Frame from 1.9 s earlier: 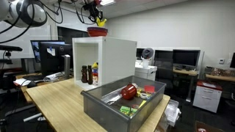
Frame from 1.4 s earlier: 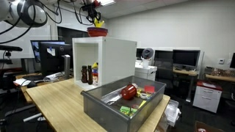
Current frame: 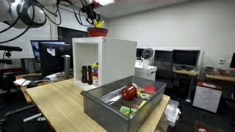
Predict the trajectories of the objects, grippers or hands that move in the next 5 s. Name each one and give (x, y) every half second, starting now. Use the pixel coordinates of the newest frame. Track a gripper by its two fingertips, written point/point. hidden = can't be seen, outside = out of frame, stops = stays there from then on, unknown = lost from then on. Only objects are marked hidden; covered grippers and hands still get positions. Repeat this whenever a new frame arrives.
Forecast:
yellow toy banana: (98, 25) (94, 25) (89, 27) (85, 28) (82, 24) (81, 18) (84, 15) (85, 16) (85, 18) stops
gripper: (99, 26)/(96, 27) (95, 26)/(92, 28) (89, 29)/(86, 29) (85, 30)/(82, 30) (83, 25)/(80, 26) (83, 20)/(79, 20) (87, 16)/(83, 17) (87, 17)/(84, 17) (87, 19)/(83, 19) stops

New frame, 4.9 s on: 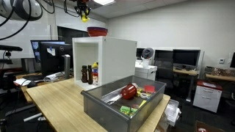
yellow toy banana: (85, 19) (87, 18) (87, 18) (89, 16) (93, 13) (96, 14) (96, 16) (97, 17) (99, 17) (100, 18) (100, 19)
gripper: (87, 20)/(83, 20) (88, 20)/(85, 19) (88, 20)/(85, 20) (91, 17)/(87, 17) (95, 16)/(92, 16) (97, 18)/(94, 17) (97, 19)/(94, 19) (97, 20)/(94, 19) (99, 20)/(96, 19) (100, 21)/(97, 20) (99, 23)/(97, 21)

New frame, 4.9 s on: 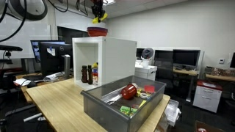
yellow toy banana: (100, 19) (101, 20) (102, 20) (105, 21) (105, 22) (104, 22) stops
gripper: (99, 23)/(97, 21) (100, 23)/(98, 21) (101, 23)/(98, 21) (104, 24)/(102, 23) (105, 25)/(103, 24) (103, 26)/(101, 25) (101, 26)/(99, 25) (100, 25)/(99, 24) (104, 27)/(102, 26) stops

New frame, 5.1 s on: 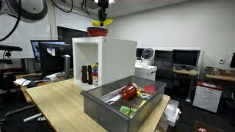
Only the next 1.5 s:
yellow toy banana: (102, 23) (103, 29) stops
gripper: (102, 26)/(101, 25) (102, 26)/(100, 24) (102, 26)/(100, 23) (103, 21)/(99, 19)

